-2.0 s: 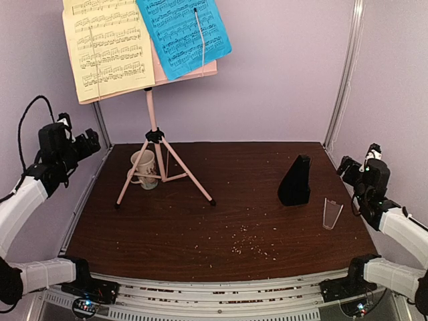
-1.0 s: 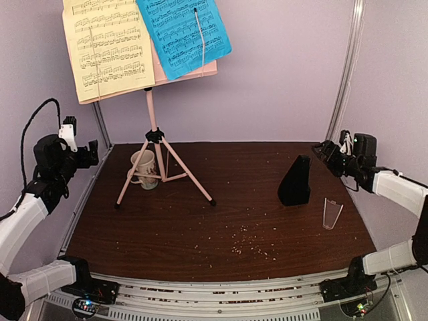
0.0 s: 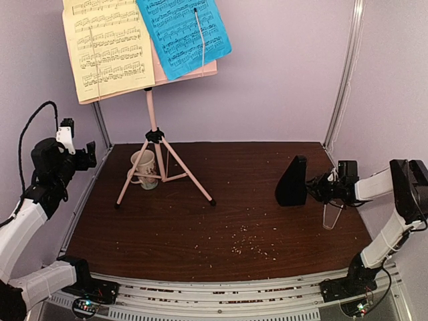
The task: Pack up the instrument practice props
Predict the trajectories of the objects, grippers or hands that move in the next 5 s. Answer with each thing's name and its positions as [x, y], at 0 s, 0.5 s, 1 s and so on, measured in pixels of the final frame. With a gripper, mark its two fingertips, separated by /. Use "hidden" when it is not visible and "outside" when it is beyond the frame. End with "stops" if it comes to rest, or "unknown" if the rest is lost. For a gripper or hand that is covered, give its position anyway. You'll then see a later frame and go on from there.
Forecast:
black metronome: [292, 184] [279, 189] [278, 191] [278, 192] [277, 192] [275, 192] [264, 197] [241, 206] [231, 209] [226, 211] [225, 212]
right gripper: [306, 185]/[308, 183] [289, 182]/[291, 180] [287, 153]/[290, 151] [273, 158]/[281, 160] [274, 172]/[285, 179] [274, 171]/[284, 179] [261, 173]/[268, 184] [237, 184]/[243, 195] [226, 188]/[233, 199] [235, 154]/[244, 167] [259, 176]/[265, 184]

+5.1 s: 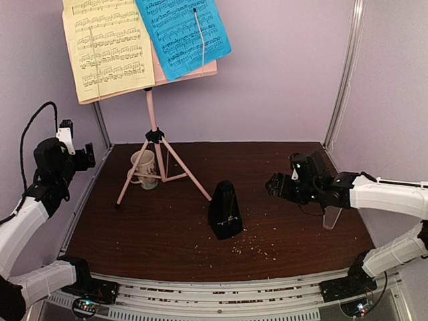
black metronome: [225, 212] [222, 213] [217, 215] [207, 218] stops
right gripper: [265, 186]/[271, 193] [247, 202]/[251, 206] [230, 215]/[233, 218] [219, 214]/[222, 217] [216, 200]/[220, 203] [200, 198]/[206, 203] [191, 209]/[199, 214] [194, 212]/[201, 218] [196, 214]/[203, 219] [199, 215]/[204, 219] [202, 215]/[205, 219]

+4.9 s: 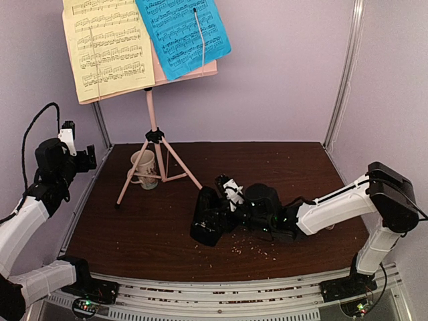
left gripper: [94, 145]/[88, 146] [94, 145]/[88, 146] [94, 145]/[88, 146] [94, 146]/[89, 147] [100, 149]/[94, 149] [128, 176]/[124, 175] [160, 212]/[158, 210] [191, 215]/[190, 212] [205, 216]/[204, 212] [207, 210]/[206, 208] [207, 207]/[205, 205]
right gripper: [202, 215]/[205, 219] [202, 215]/[205, 219] [201, 214]/[205, 219] [202, 214]/[206, 218] [219, 209]/[223, 212] [256, 197]/[260, 200] [276, 191]/[280, 194] [268, 190]/[271, 193] stops

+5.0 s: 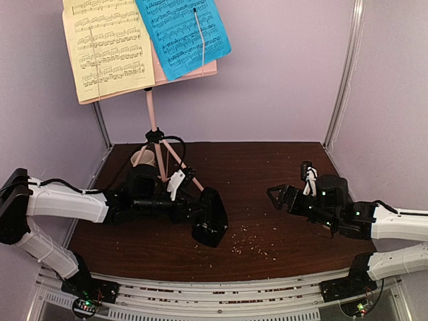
clear plastic metronome cover: [332, 213] [332, 213] [332, 213] [332, 213] [332, 213] [332, 213] [332, 213] [329, 212] [317, 207] [292, 219] [288, 211]
left gripper: [207, 207]/[205, 205] [206, 207]/[205, 205] [201, 203]/[199, 201] [189, 191]/[187, 189] [182, 191]/[180, 189] [176, 191]/[174, 189] [178, 190]/[176, 188] [180, 193]/[178, 191] [186, 213]/[184, 211] [188, 224]/[186, 221] [194, 226]/[192, 223]
right gripper: [267, 190]/[270, 193] [267, 190]/[270, 193] [274, 191]/[277, 195] [298, 197]/[300, 205] [316, 208]/[316, 214] [332, 218]/[331, 223] [330, 216]/[329, 224] [328, 218]/[328, 223] [317, 218]/[318, 221] [294, 230]/[295, 233] [290, 222]/[290, 225]

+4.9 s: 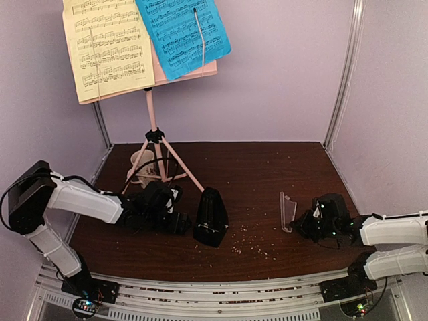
black metronome: [211, 219] [215, 219] [221, 217] stops
clear plastic metronome cover: [288, 212] [289, 208] [289, 206] [276, 187] [244, 240] [236, 254] [235, 256] [235, 257] [234, 257] [234, 257] [236, 252]
left gripper: [191, 225]/[190, 222] [201, 230]/[200, 227] [207, 231]/[206, 228] [194, 200]/[193, 197] [208, 215]/[210, 210] [211, 236]/[216, 229] [211, 245]/[216, 238] [211, 251]/[216, 245] [210, 253]/[214, 248] stops
right gripper: [290, 223]/[290, 225] [290, 219]/[291, 222] [290, 217]/[291, 220] [282, 200]/[283, 202] [259, 245]/[262, 248] [252, 258]/[254, 260] [250, 260]/[253, 262] [250, 261]/[253, 263] [250, 261]/[253, 263] [248, 260]/[254, 265] [249, 243]/[254, 247]

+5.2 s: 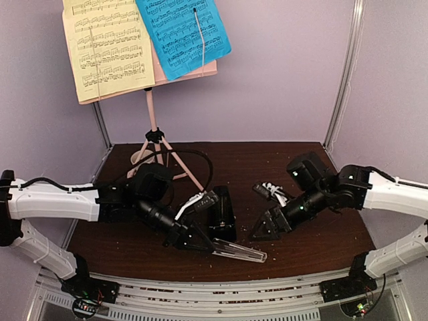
clear plastic metronome cover: [236, 250] [251, 193] [249, 160] [246, 153] [247, 151] [247, 150] [247, 150] [248, 152] [259, 172] [269, 191] [269, 192]
left gripper: [213, 250]/[215, 248] [232, 200]/[232, 198] [231, 170]/[230, 168] [229, 163]/[227, 162] [229, 162]/[227, 161] [229, 162]/[227, 160] [229, 161]/[227, 160] [228, 163]/[226, 160] [223, 198]/[220, 192] [218, 232]/[215, 223] [221, 235]/[215, 226]
right gripper: [249, 237]/[254, 240] [270, 164]/[270, 167] [273, 154]/[272, 158] [263, 154]/[263, 158] [258, 147]/[257, 151] [253, 141]/[251, 145] [249, 138]/[247, 141] [250, 141]/[248, 143] [260, 162]/[259, 165] [270, 183]/[269, 186] [270, 184]/[267, 187]

